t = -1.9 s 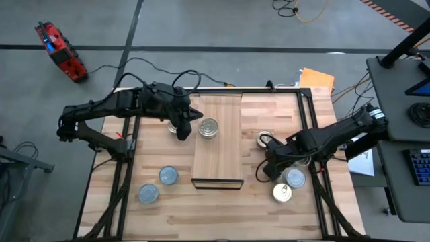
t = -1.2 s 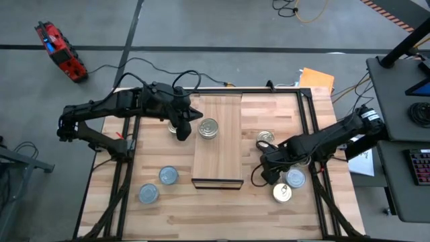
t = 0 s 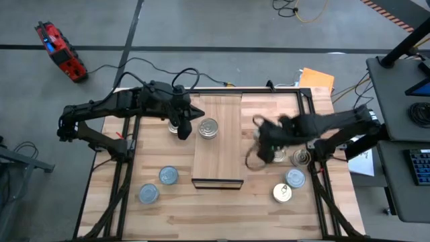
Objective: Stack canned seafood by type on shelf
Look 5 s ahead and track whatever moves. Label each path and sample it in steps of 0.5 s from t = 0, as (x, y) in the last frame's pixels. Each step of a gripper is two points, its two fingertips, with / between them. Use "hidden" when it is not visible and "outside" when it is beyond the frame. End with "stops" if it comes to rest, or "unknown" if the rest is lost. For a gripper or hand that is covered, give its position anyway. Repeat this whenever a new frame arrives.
robot's left gripper: (204, 113)/(204, 113) (194, 107)/(194, 107) (176, 87)/(176, 87) (176, 87)/(176, 87) (176, 88)/(176, 88) (176, 88)/(176, 88) (177, 88)/(177, 88) (177, 88)/(177, 88) (177, 93)/(177, 93) (173, 118)/(173, 118) (166, 150)/(166, 150)
robot's right gripper: (262, 140)/(265, 135) (242, 107)/(242, 100) (231, 103)/(231, 98) (230, 105)/(230, 99) (229, 106)/(229, 101) (230, 107)/(230, 101) (229, 112)/(230, 102) (231, 112)/(233, 101) (232, 110)/(236, 101) (235, 117)/(239, 108) (235, 120)/(239, 110)

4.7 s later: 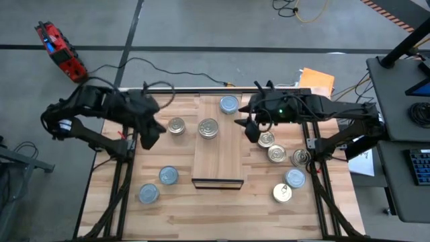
teal can with blue lid: (169, 175) (169, 175) (169, 175) (169, 175) (169, 175) (170, 177) (171, 182) (171, 188) stops
robot's left gripper: (166, 132)/(166, 132) (166, 162)/(166, 162) (166, 175)/(166, 175) (165, 176)/(165, 176) (166, 178)/(166, 178) (170, 179)/(170, 179) (170, 189)/(170, 189) (173, 195)/(173, 195) (171, 199)/(171, 199) (162, 193)/(162, 193) (158, 183)/(158, 183)
robot's right gripper: (235, 121)/(239, 111) (235, 120)/(239, 110) (235, 119)/(239, 110) (235, 121)/(239, 112) (236, 123)/(240, 115) (236, 122)/(240, 115) (236, 122)/(240, 115) (236, 123)/(240, 115) (237, 135)/(239, 128) (232, 169)/(233, 167) (217, 215)/(217, 215)

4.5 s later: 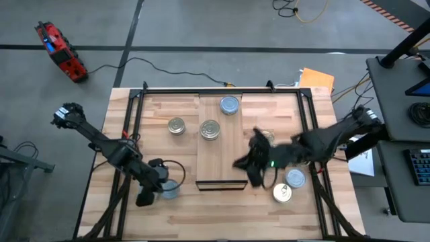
teal can with blue lid: (170, 189) (170, 189) (170, 189) (170, 189) (170, 189) (172, 192) (176, 198) (180, 203) stops
robot's left gripper: (162, 193)/(162, 193) (158, 183)/(158, 183) (157, 192)/(157, 192) (164, 181)/(164, 183) (163, 181)/(162, 183) (166, 185)/(165, 188) (170, 192)/(169, 194) (178, 203)/(177, 205) (172, 210)/(172, 212) (167, 207)/(166, 209) (171, 200)/(170, 202)
robot's right gripper: (232, 169)/(233, 167) (217, 215)/(217, 215) (218, 224)/(218, 224) (210, 209)/(210, 209) (211, 226)/(211, 226) (205, 221)/(205, 221) (217, 212)/(217, 212) (233, 203)/(233, 203) (231, 210)/(231, 210) (217, 218)/(217, 218) (208, 211)/(208, 211)

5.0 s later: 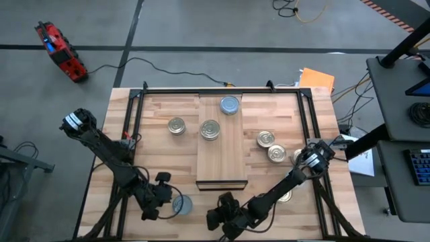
teal can with blue lid: (182, 205) (183, 205) (188, 207) (191, 207) (191, 207) (191, 207) (191, 207) (190, 207) (188, 209) stops
robot's left gripper: (171, 200)/(170, 202) (173, 201)/(173, 203) (179, 208)/(178, 210) (179, 211)/(178, 213) (182, 209)/(181, 211) (182, 210)/(181, 212) (182, 211)/(181, 212) (181, 211)/(180, 213) (180, 211)/(180, 213) (181, 212)/(181, 214) (182, 214)/(181, 216)
robot's right gripper: (208, 211)/(208, 211) (203, 206)/(203, 206) (203, 209)/(203, 209) (204, 209)/(204, 209) (204, 212)/(204, 212) (203, 211)/(204, 210) (200, 209)/(206, 205) (200, 210)/(206, 206) (195, 212)/(202, 207) stops

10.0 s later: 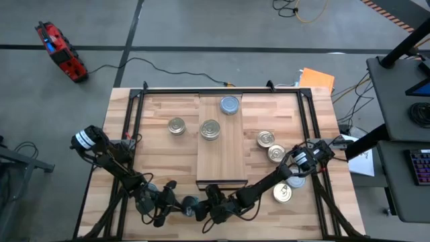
teal can with blue lid: (190, 206) (190, 206) (192, 211) (194, 222) (197, 210) (201, 173) (207, 148) (214, 142) (212, 149) (212, 156) (215, 157)
robot's left gripper: (183, 209)/(182, 211) (182, 212)/(181, 213) (179, 214)/(179, 216) (175, 217)/(175, 219) (172, 215)/(171, 217) (171, 214)/(170, 215) (176, 197)/(175, 199) (178, 185)/(178, 187) (181, 176)/(181, 178) (180, 175)/(180, 176) (182, 171)/(182, 173)
robot's right gripper: (191, 207)/(198, 203) (193, 206)/(196, 204) (196, 211)/(199, 209) (197, 223)/(201, 220) (204, 212)/(208, 208) (201, 172)/(205, 169) (214, 146)/(218, 142) (222, 141)/(226, 138) (218, 147)/(220, 146) (217, 153)/(219, 154) (219, 153)/(222, 153)

